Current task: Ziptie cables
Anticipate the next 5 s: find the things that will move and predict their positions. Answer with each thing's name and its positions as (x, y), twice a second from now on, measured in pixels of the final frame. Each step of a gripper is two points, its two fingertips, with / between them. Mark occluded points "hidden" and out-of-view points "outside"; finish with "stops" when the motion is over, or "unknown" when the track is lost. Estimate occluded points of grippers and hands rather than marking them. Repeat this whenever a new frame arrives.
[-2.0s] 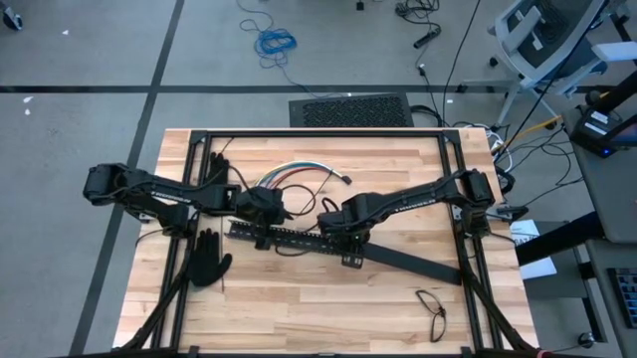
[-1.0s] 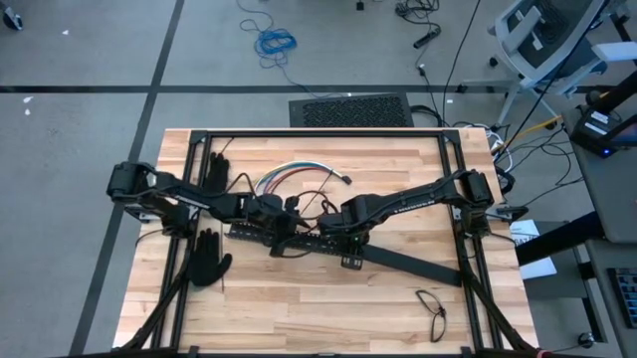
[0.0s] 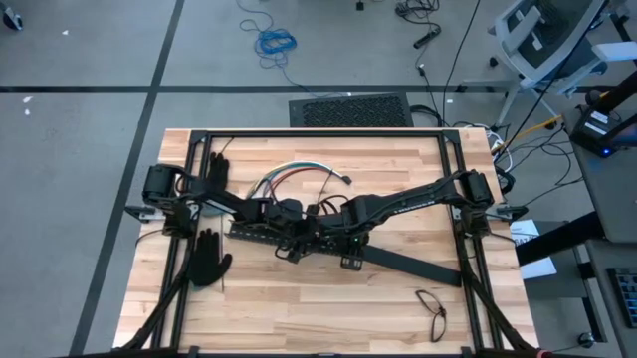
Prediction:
robot's left gripper: (329, 239)/(323, 253) (330, 237)/(326, 250) (335, 235)/(331, 249) (323, 227)/(319, 240) (322, 229)/(317, 243) (319, 223)/(315, 239) (314, 220)/(307, 242) (310, 232)/(302, 252) (315, 228)/(307, 250) (321, 235)/(312, 259) (329, 230)/(322, 254)

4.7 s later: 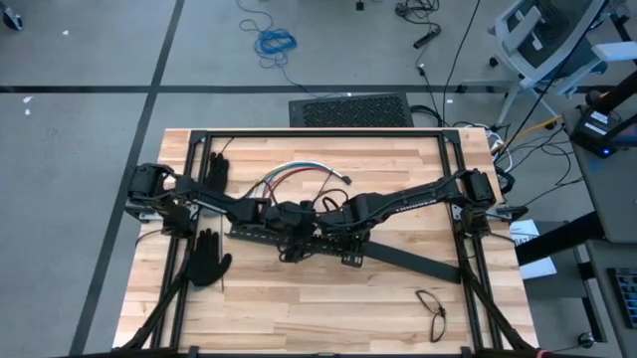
flat black duct cover: (402, 259) (402, 258) (402, 258) (401, 244) (399, 230) stops
robot's left gripper: (325, 229)/(318, 253) (332, 232)/(325, 256) (334, 220)/(331, 243) (322, 220)/(320, 242) (309, 224)/(307, 246) (306, 225)/(304, 248) (307, 223)/(306, 245) (308, 220)/(308, 242) (322, 213)/(322, 237) (328, 213)/(330, 237) (330, 213)/(333, 236)
robot's right gripper: (355, 250)/(358, 237) (355, 249)/(358, 236) (355, 250)/(359, 237) (354, 233)/(357, 220) (353, 229)/(354, 216) stops

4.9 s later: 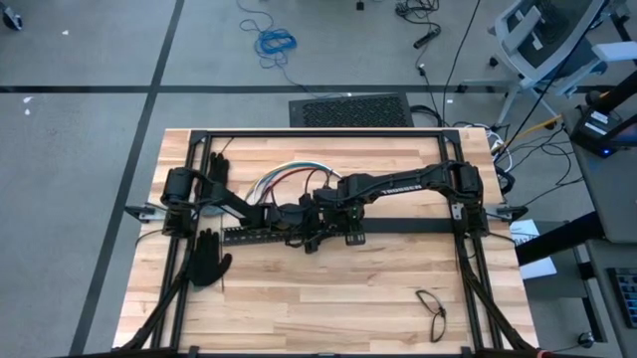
robot's left gripper: (330, 213)/(333, 236) (330, 212)/(333, 235) (332, 220)/(334, 238) stops

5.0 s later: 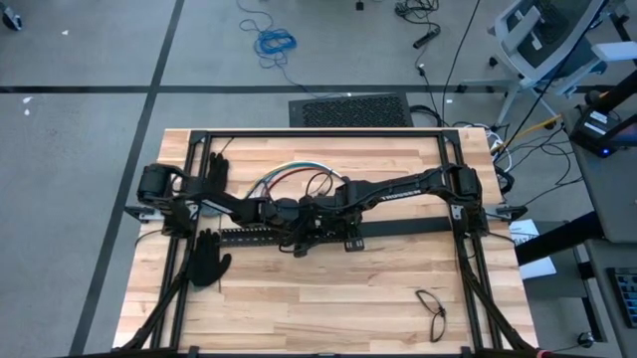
robot's left gripper: (329, 223)/(327, 244) (329, 222)/(329, 241) (329, 218)/(329, 229) (333, 227)/(333, 227) (335, 231)/(335, 231) (334, 235)/(334, 235) (332, 234)/(332, 234) (331, 234)/(330, 237) (326, 224)/(326, 238) (324, 225)/(323, 241) (324, 230)/(323, 246)

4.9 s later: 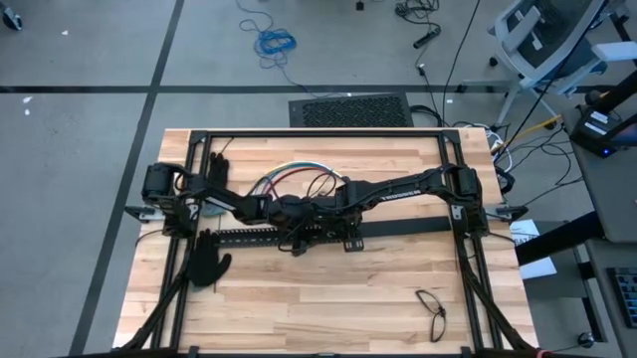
robot's left gripper: (324, 229)/(323, 245) (325, 229)/(324, 245) (326, 225)/(326, 241) (326, 228)/(326, 241) (327, 228)/(327, 241) (328, 227)/(328, 240) (327, 228)/(327, 245) (325, 225)/(322, 248) (322, 216)/(323, 238) (328, 216)/(329, 218) (328, 233)/(328, 233)

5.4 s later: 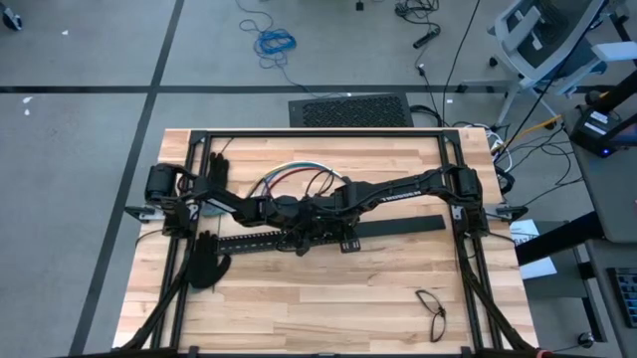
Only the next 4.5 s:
robot's left gripper: (328, 234)/(328, 234) (327, 239)/(327, 239) (328, 238)/(328, 238) (329, 237)/(329, 237) (329, 235)/(329, 235) (328, 237)/(328, 237) (313, 236)/(313, 237) (315, 234)/(314, 244) (313, 226)/(314, 241) (314, 224)/(315, 239)

